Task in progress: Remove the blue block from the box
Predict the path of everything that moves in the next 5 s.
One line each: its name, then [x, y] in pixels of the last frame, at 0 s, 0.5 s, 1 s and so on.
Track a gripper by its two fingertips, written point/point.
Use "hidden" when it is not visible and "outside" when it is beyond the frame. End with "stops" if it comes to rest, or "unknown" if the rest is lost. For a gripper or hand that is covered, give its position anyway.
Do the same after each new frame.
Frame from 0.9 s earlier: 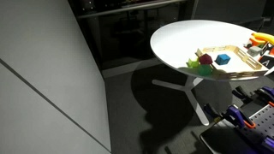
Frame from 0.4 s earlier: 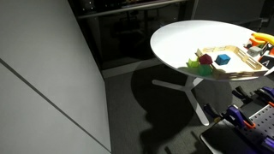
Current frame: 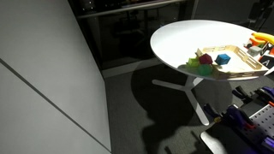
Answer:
gripper: [265, 19]/[253, 27] [249, 23]/[237, 29] [238, 29]/[226, 33] [238, 30]/[226, 33] [237, 33]/[225, 37] [233, 40]/[221, 44] [229, 48]/[217, 51] [230, 52]/[218, 55] [229, 53]/[217, 56] [228, 54]/[216, 57] [226, 57]/[219, 59]

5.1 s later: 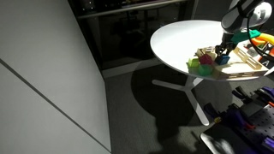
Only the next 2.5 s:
blue block: [222, 59] [229, 52] [241, 46] [253, 44] [250, 52] [250, 53]
gripper: [226, 56]/[219, 58] [232, 49]/[225, 51] [245, 43]/[237, 44] [260, 41]/[251, 41] [270, 39]/[253, 40] [261, 36]/[246, 37]

